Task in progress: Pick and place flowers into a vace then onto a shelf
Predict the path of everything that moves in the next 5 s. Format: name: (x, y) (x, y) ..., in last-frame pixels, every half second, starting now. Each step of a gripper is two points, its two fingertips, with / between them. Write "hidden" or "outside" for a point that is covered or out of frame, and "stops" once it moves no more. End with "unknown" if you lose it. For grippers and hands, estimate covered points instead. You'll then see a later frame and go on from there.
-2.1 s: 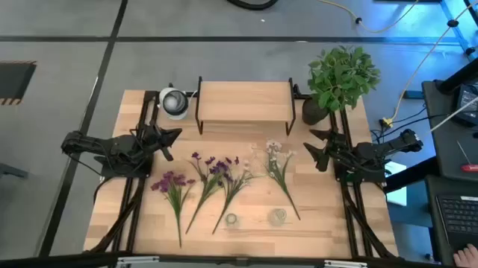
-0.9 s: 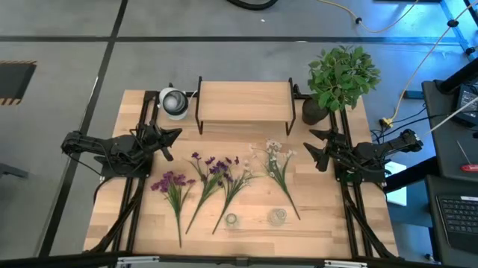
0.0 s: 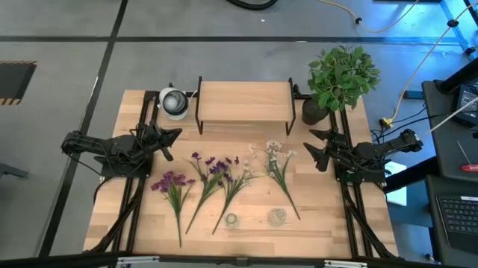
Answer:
white flower sprig: (278, 170) (278, 170) (278, 170) (278, 170) (278, 170) (278, 170) (278, 170) (278, 171) (276, 172) (274, 170) (270, 153)
robot's right gripper: (304, 143)/(310, 130) (304, 143)/(310, 130) (304, 143)/(310, 130) (309, 137)/(310, 129) (288, 154)/(296, 143) (282, 176)/(295, 167) (277, 190)/(288, 180) (277, 192)/(285, 185) (280, 190)/(283, 186) (283, 186)/(283, 186) (281, 171)/(281, 171)

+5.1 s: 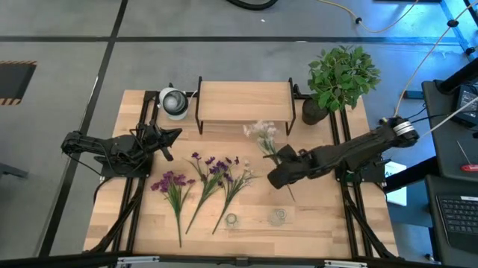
white flower sprig: (269, 150) (267, 135) (290, 172) (297, 177) (291, 178) (280, 185) (269, 195) (267, 200) (267, 203) (276, 202) (297, 195)
robot's right gripper: (277, 167)/(277, 167) (273, 165)/(273, 165) (287, 196)/(287, 196) (290, 200)/(290, 200) (287, 197)/(287, 197) (280, 205)/(280, 204) (277, 213)/(277, 212) (277, 215)/(277, 215) (278, 217)/(278, 216) (279, 220)/(278, 214) (288, 219)/(286, 213)

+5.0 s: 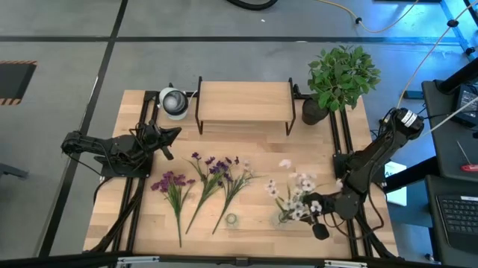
white flower sprig: (297, 195) (299, 199) (298, 201) (297, 200) (292, 198) (287, 197) stops
robot's left gripper: (182, 129)/(182, 129) (182, 129)/(182, 129) (182, 129)/(182, 129) (182, 129)/(182, 129) (182, 129)/(182, 129) (182, 129)/(182, 129) (182, 129)/(182, 129) (182, 129)/(182, 129) (185, 138)/(185, 139) (196, 141)/(194, 149) (223, 160)/(223, 169)
robot's right gripper: (288, 219)/(286, 213) (289, 221)/(287, 215) (290, 222)/(288, 216) (290, 224)/(287, 214) (300, 220)/(298, 206) (316, 201)/(326, 194) (310, 194)/(320, 187) (311, 193)/(320, 185) (312, 192)/(321, 184) stops

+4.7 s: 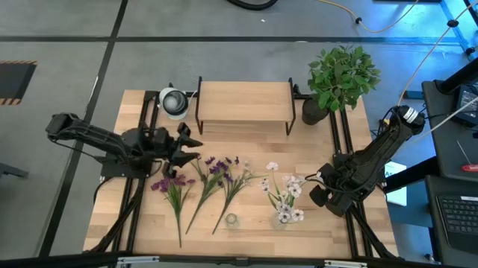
white flower sprig: (234, 191) (234, 191) (234, 191) (234, 191) (234, 191) (234, 191) (233, 191) (235, 196) (236, 195) (233, 175) (238, 144)
robot's left gripper: (205, 145)/(202, 155) (217, 163)/(218, 172) (218, 191)/(219, 198) (220, 212)/(221, 220) (222, 216)/(224, 223) (218, 212)/(220, 219) (218, 217)/(221, 223) (216, 216)/(217, 216) (218, 211)/(218, 211) (219, 191)/(219, 191) (221, 167)/(221, 167)

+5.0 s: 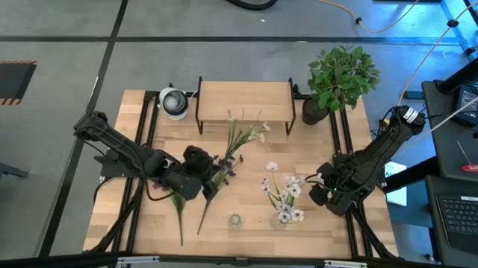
white flower sprig: (238, 144) (254, 129) (264, 124) (272, 120) (273, 119) (273, 122) (273, 128) (273, 134) (300, 133) (335, 135) (344, 167)
robot's left gripper: (221, 167)/(221, 167) (240, 157)/(240, 157) (251, 157)/(251, 157) (255, 153)/(255, 153) (255, 153)/(255, 153) (255, 153)/(255, 153) (255, 156)/(255, 156) (255, 155)/(255, 156) (255, 151)/(255, 155) stops
robot's right gripper: (312, 187)/(321, 179) (310, 186)/(318, 176) (316, 171)/(318, 156) (305, 166)/(308, 145) (276, 154)/(283, 135) (255, 159)/(258, 138) (253, 148)/(255, 136) (254, 144)/(254, 143) (279, 136)/(279, 136) (313, 145)/(313, 145) (324, 182)/(324, 182)

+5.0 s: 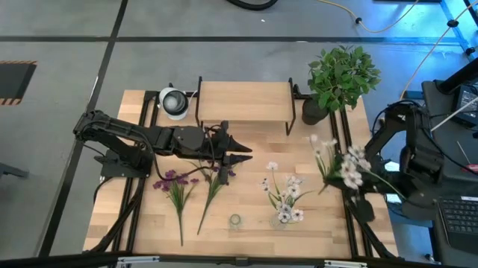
white flower sprig: (285, 196) (285, 196) (285, 196) (285, 196) (285, 196) (285, 194) (282, 198) (295, 195) stops
white flower sprig: (344, 167) (350, 204) (348, 234) (319, 231) (302, 224) (294, 221) (294, 222) (291, 224) (291, 226) (292, 226) (297, 225)
robot's left gripper: (252, 151)/(252, 156) (252, 151)/(252, 156) (252, 152)/(252, 156) (251, 152)/(251, 157) (248, 158)/(249, 162) stops
robot's right gripper: (324, 182)/(324, 182) (340, 224)/(340, 224) (320, 232)/(320, 232) (299, 226)/(300, 225) (286, 218)/(287, 217) (284, 220)/(285, 220) (286, 219)/(286, 219) (287, 221)/(287, 221) (288, 222)/(289, 220) (289, 222)/(290, 220) (290, 225)/(292, 219)

